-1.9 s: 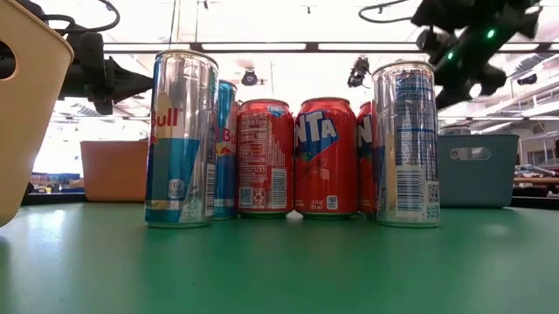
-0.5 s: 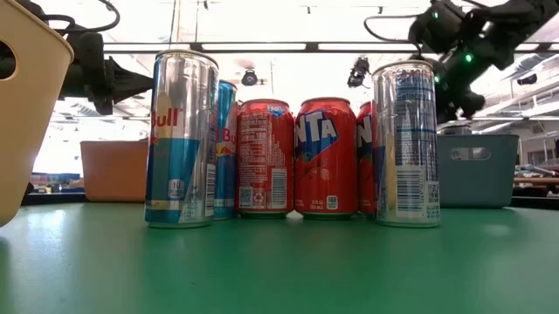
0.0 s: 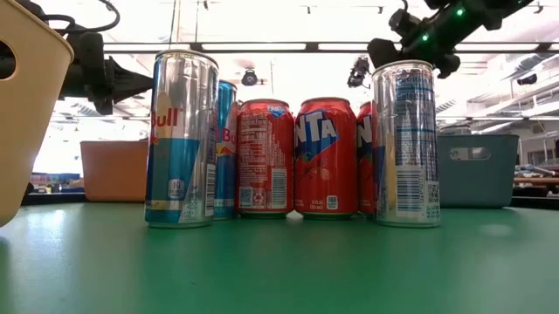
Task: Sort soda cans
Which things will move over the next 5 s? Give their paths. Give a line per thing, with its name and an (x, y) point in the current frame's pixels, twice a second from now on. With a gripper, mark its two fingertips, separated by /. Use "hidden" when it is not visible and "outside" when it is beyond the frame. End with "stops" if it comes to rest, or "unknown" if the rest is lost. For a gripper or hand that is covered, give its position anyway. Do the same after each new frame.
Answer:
orange plastic bin: (134, 171) (134, 171) (134, 171) (134, 171) (134, 171) (132, 171) hidden (242, 145) (240, 146) hidden hidden
robot's left gripper: (157, 84)/(157, 83) (156, 76)/(156, 76) (155, 50)/(155, 49) (191, 90)/(191, 87) (202, 130)/(207, 131) (203, 155)/(208, 160) (214, 159)/(214, 159) (226, 156)/(226, 156) (230, 154)/(227, 156) (240, 135)/(234, 142) (231, 108)/(230, 111)
robot's right gripper: (371, 87)/(391, 88) (361, 86)/(370, 90) (358, 73)/(364, 78) (353, 56)/(358, 62) (353, 56)/(358, 62) (354, 57)/(359, 63) (354, 58)/(359, 63) (352, 55)/(357, 62) (343, 51)/(347, 60) stops

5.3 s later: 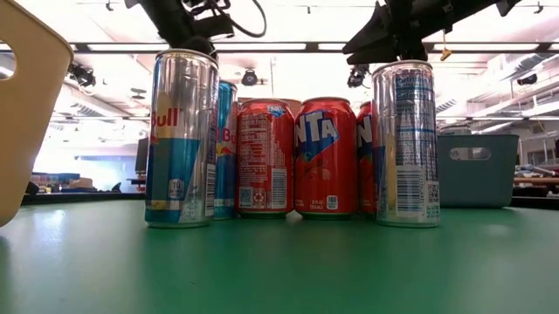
robot's left gripper: (227, 101)/(226, 102) (222, 106)/(221, 106) (192, 107)/(193, 108) (179, 152)/(179, 152) (204, 163)/(205, 163) (240, 163)/(240, 163) (254, 139)/(254, 139) (237, 108)/(237, 108) (220, 79)/(220, 79) (218, 59)/(218, 59) (215, 56)/(215, 56)
robot's right gripper: (343, 52)/(348, 60) (343, 52)/(347, 60) (343, 52)/(348, 60) (343, 53)/(348, 60) (343, 53)/(348, 61) (343, 53)/(348, 61) (346, 59)/(350, 66) (318, 96)/(318, 96) (316, 137)/(316, 137) (302, 117)/(302, 117) (312, 137)/(312, 137)

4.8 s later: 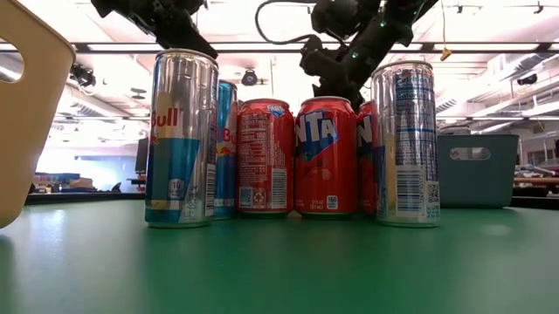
robot's left gripper: (217, 56)/(217, 56) (212, 44)/(211, 43) (220, 63)/(211, 43) (231, 117)/(226, 94) (236, 124)/(232, 101) (237, 116)/(233, 89) (237, 123)/(235, 99) (231, 115)/(225, 93) (218, 119)/(204, 102) (224, 118)/(205, 100) (229, 99)/(215, 82)
robot's right gripper: (306, 133)/(306, 133) (308, 100)/(310, 102) (311, 59)/(315, 66) stops

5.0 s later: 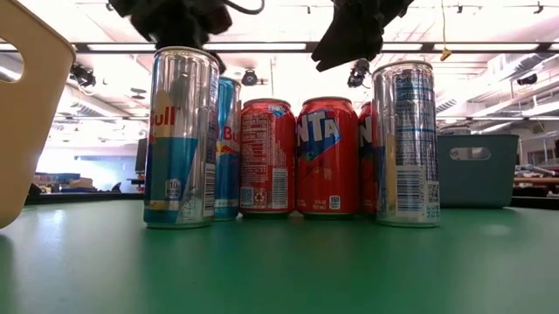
robot's left gripper: (229, 99)/(215, 82) (217, 104)/(203, 80) (217, 123)/(205, 106) (218, 111)/(204, 90) (210, 119)/(196, 102) (218, 130)/(203, 115) (224, 130)/(214, 123) (252, 53)/(252, 43) (266, 90)/(271, 85) (277, 128)/(284, 126) (274, 145)/(281, 144)

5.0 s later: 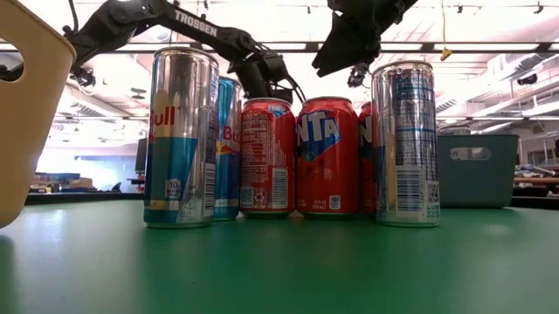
robot's left gripper: (274, 145)/(281, 144) (269, 156)/(276, 155) (261, 155)/(274, 158) (263, 151)/(273, 154) (265, 147)/(272, 149) (269, 146)/(275, 148) (272, 145)/(278, 147) (277, 142)/(282, 145) (273, 102)/(276, 102) (257, 56)/(257, 55) (219, 48)/(219, 48)
robot's right gripper: (314, 67)/(319, 73) (314, 67)/(319, 73) (314, 67)/(319, 73) (314, 67)/(319, 73) (314, 67)/(318, 73) (316, 70)/(321, 76) (317, 70)/(321, 76) (318, 72)/(323, 78) (318, 68)/(323, 77) (319, 62)/(322, 71) (321, 56)/(322, 66)

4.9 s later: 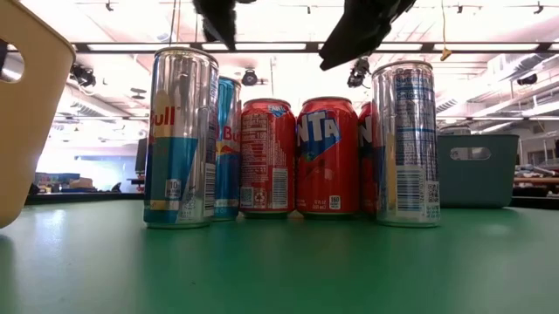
blue and silver Red Bull can: (214, 148) (214, 148) (214, 148) (214, 148) (214, 152) (213, 157) (210, 161) stops
robot's left gripper: (232, 50)/(232, 50) (173, 60)/(172, 60) (155, 72)/(155, 72) (152, 72)/(152, 72) (153, 73)/(153, 73) (163, 78)/(162, 77) (192, 79)/(192, 79) (194, 87)/(194, 86) (200, 78)/(197, 66) (195, 110)/(196, 96) (207, 132)/(212, 121)
robot's right gripper: (321, 57)/(322, 67) (292, 26)/(292, 39) (229, 41)/(235, 59) (219, 73)/(225, 93) (206, 93)/(211, 106) (204, 91)/(213, 101) (206, 121)/(216, 129) (203, 118)/(215, 127) (200, 105)/(214, 117) (236, 51)/(246, 69) (238, 55)/(248, 71)

